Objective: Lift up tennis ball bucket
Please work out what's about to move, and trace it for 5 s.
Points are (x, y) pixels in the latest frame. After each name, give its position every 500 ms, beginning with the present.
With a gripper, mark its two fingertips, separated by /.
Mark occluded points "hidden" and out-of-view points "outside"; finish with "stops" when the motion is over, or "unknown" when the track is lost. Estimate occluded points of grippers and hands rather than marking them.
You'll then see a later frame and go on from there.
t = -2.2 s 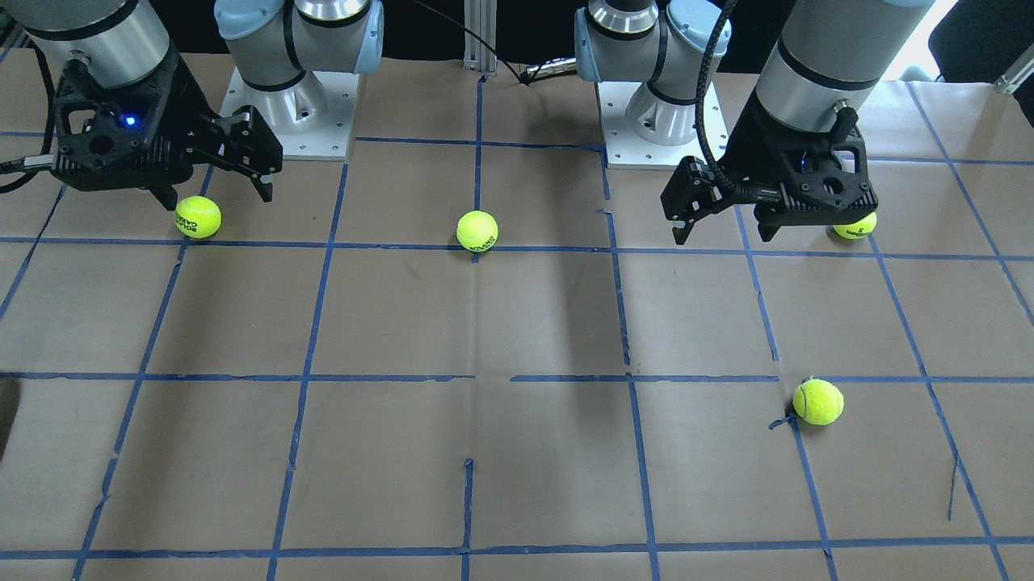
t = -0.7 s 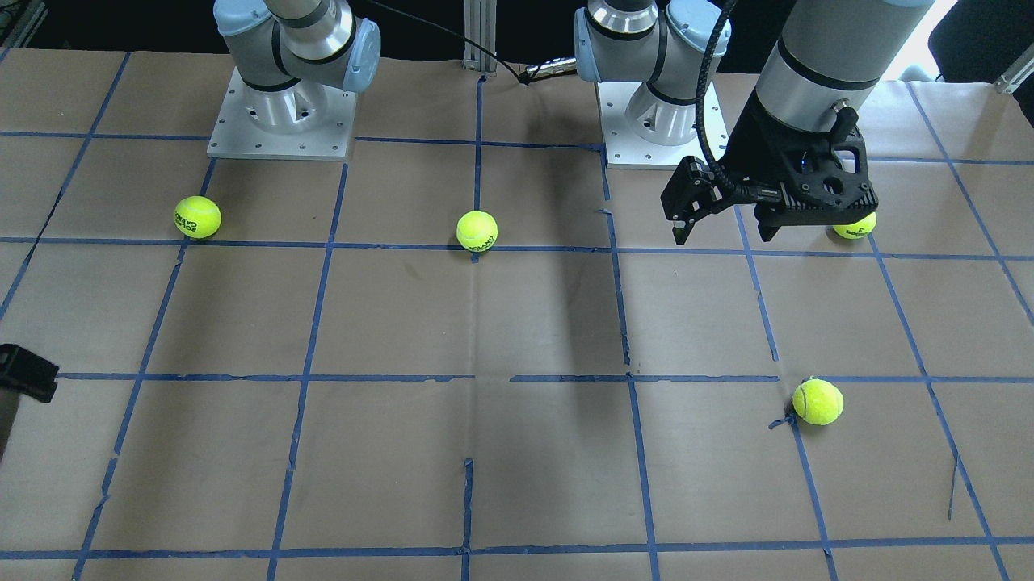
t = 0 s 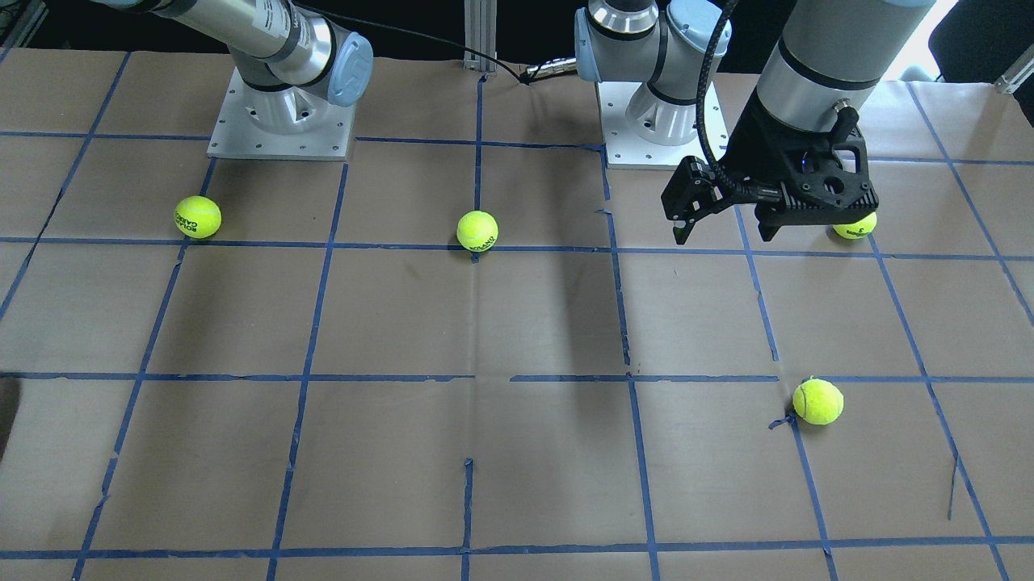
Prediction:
clear tennis ball can with white label: hidden hidden hidden hidden hidden hidden (213, 446) (332, 418) (451, 389) (501, 378) (503, 378)
robot's right gripper: outside outside outside outside outside (18, 491)/outside (258, 461)/(213, 508) (442, 410)/(431, 458) (546, 359)/(552, 400) (555, 344)/(564, 391) (548, 345)/(556, 401)

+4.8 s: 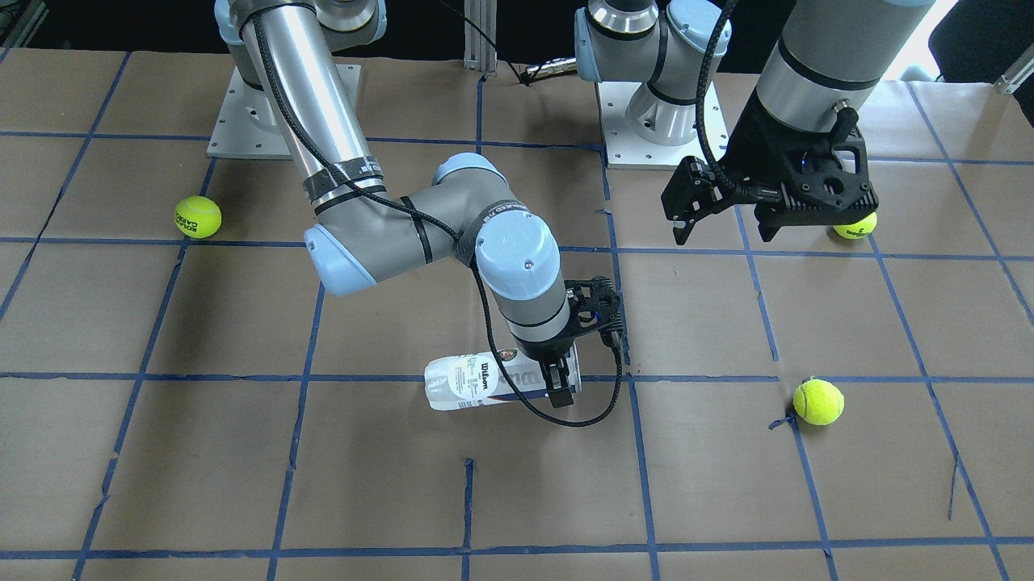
robot's left gripper: (760, 236)/(681, 239) (760, 235)/(681, 239) (760, 235)/(682, 239) (760, 235)/(681, 238) (735, 252)/(663, 254) (663, 313)/(605, 310) (617, 339)/(569, 333) (596, 351)/(555, 345) (588, 375)/(550, 366) (575, 376)/(539, 367) (560, 374)/(539, 370)
robot's right gripper: (553, 341)/(563, 395) (520, 349)/(518, 409) (441, 330)/(402, 389) (356, 294)/(285, 328) (295, 269)/(216, 278) (270, 250)/(189, 250) (274, 233)/(192, 236) (278, 215)/(194, 225) (252, 221)/(166, 226) (235, 255)/(150, 258) (225, 259)/(138, 261)

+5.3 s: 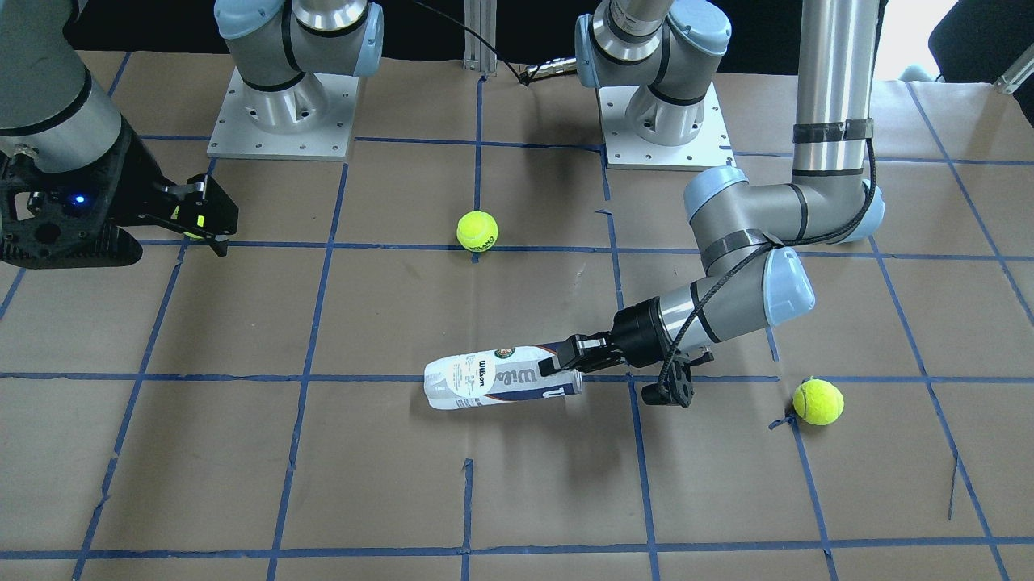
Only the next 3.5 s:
clear tennis ball can with white label: (502, 376) (527, 391) (552, 407) (568, 420) (574, 432) (579, 441) stops
robot's left gripper: (546, 371)/(540, 370) (542, 366)/(540, 367) (556, 391)/(553, 391) (581, 394)/(576, 395) (574, 412)/(569, 412) (557, 430)/(552, 430) (573, 429)/(539, 428) (632, 373)/(551, 372)
robot's right gripper: (222, 249)/(133, 253) (232, 239)/(144, 244) (227, 219)/(139, 223) (231, 218)/(141, 222) (241, 229)/(149, 234) (258, 218)/(168, 225) (255, 224)/(165, 230) (255, 226)/(165, 231)

